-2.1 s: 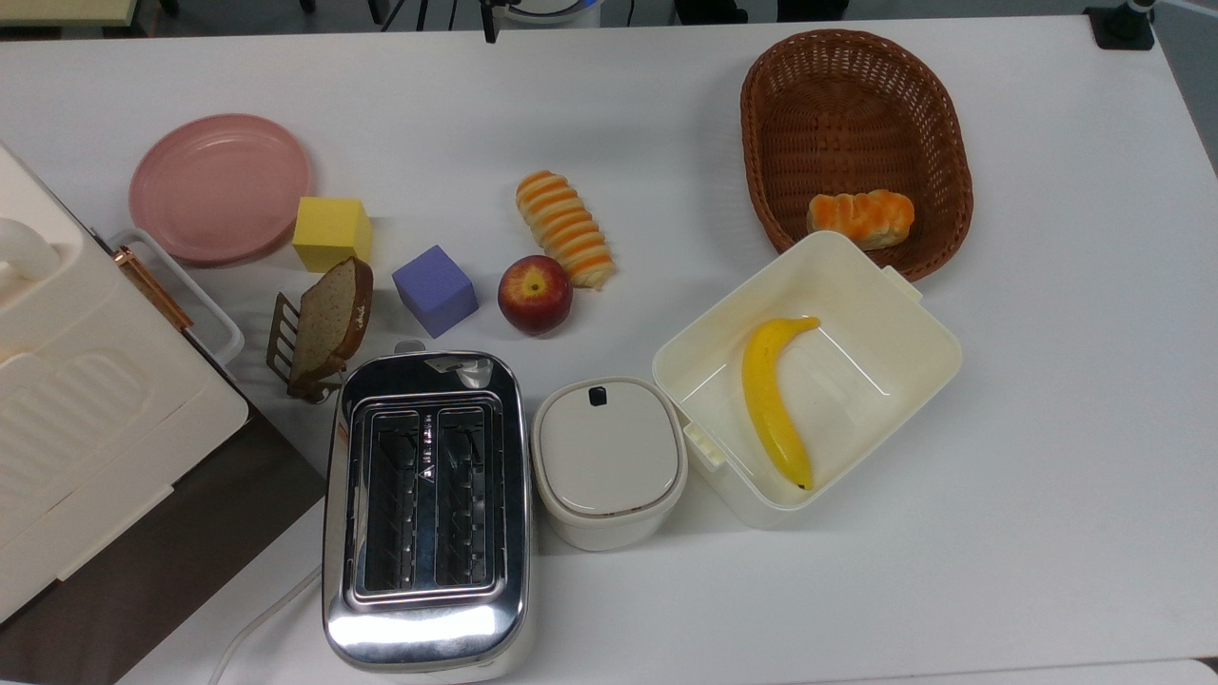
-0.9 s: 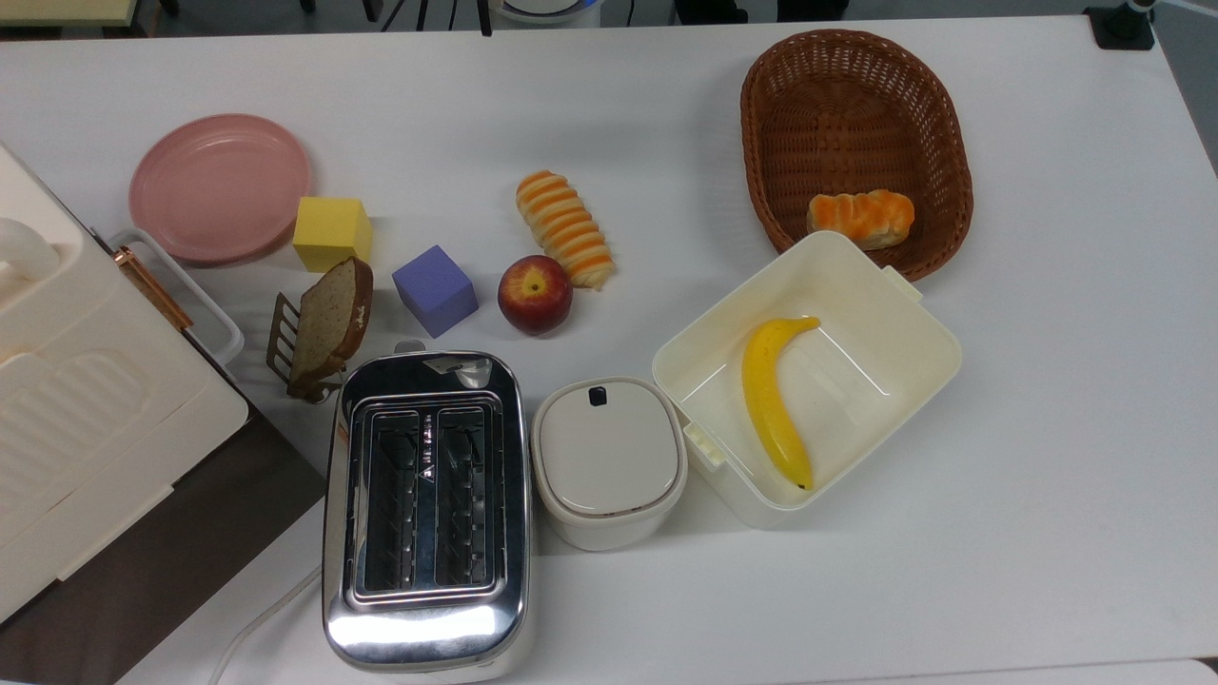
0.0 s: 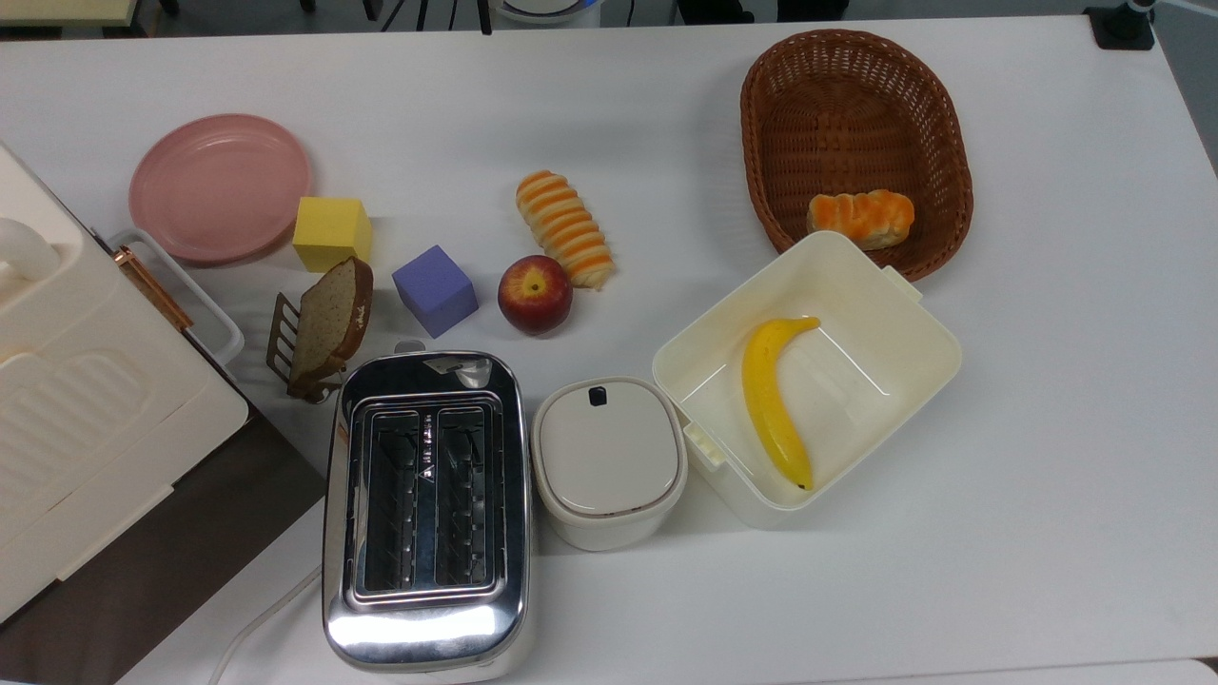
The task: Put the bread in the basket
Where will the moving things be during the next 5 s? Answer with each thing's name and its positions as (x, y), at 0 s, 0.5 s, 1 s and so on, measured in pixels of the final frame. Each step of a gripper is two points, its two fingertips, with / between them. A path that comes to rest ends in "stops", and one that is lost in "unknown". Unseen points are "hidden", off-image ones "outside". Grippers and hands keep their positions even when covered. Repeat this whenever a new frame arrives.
robot gripper: (371, 21)/(485, 34) (373, 22)/(487, 35) (406, 36)/(518, 46) (482, 80)/(588, 81) (512, 114)/(604, 103) (494, 153)/(582, 135) (499, 184)/(580, 163) (502, 213)/(582, 193) (503, 232)/(584, 214) stops

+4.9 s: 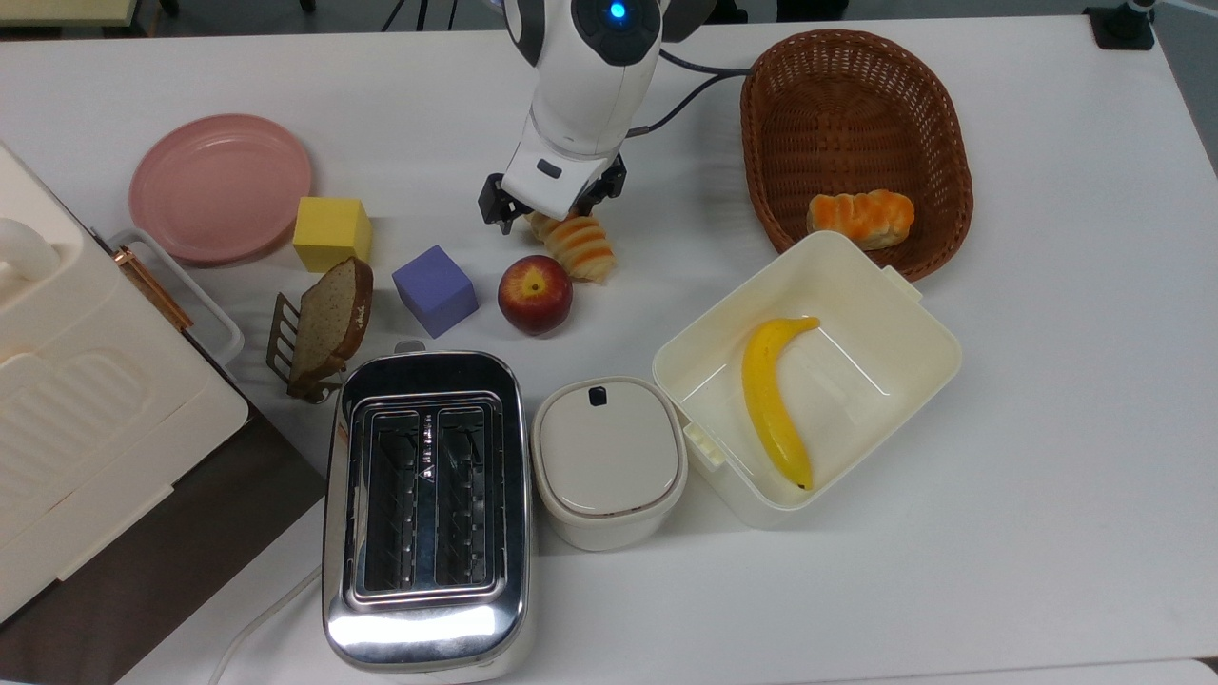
long striped bread roll: (561, 228) (562, 230) (564, 228) (565, 228) (565, 229) (563, 230) (567, 219) (586, 176) (682, 88) (775, 48) (824, 51)
robot gripper: (504, 234)/(584, 217) (507, 232)/(587, 215) (514, 226)/(593, 209) (524, 226)/(602, 209) (530, 230)/(594, 214) (544, 230)/(578, 217) (553, 217)/(577, 205) (571, 173)/(593, 160) (662, 84)/(683, 69) (754, 51)/(775, 33) (806, 55)/(825, 36)

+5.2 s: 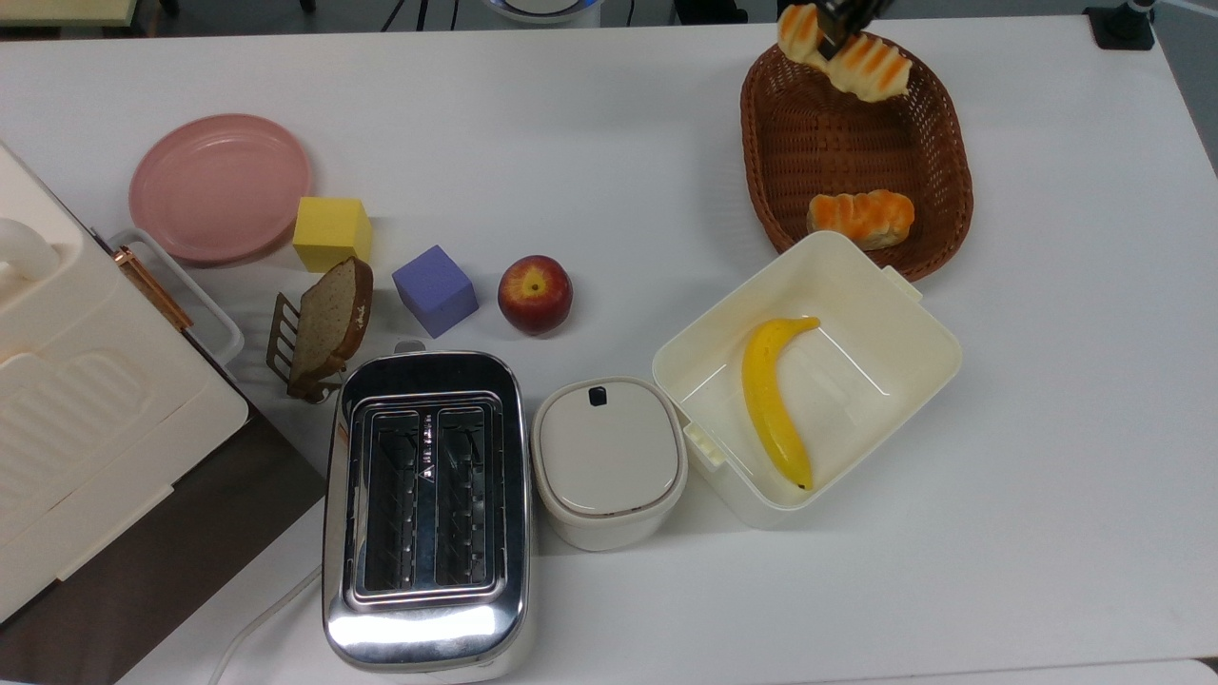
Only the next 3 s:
long striped bread roll: (843, 53) (869, 83) (864, 95) (814, 138) stops
robot gripper: (826, 57)/(845, 38) (852, 86)/(870, 67) (843, 95)/(874, 67) (834, 95)/(892, 57) outside (560, 17)/(666, 0) (444, 5)/(551, 12)

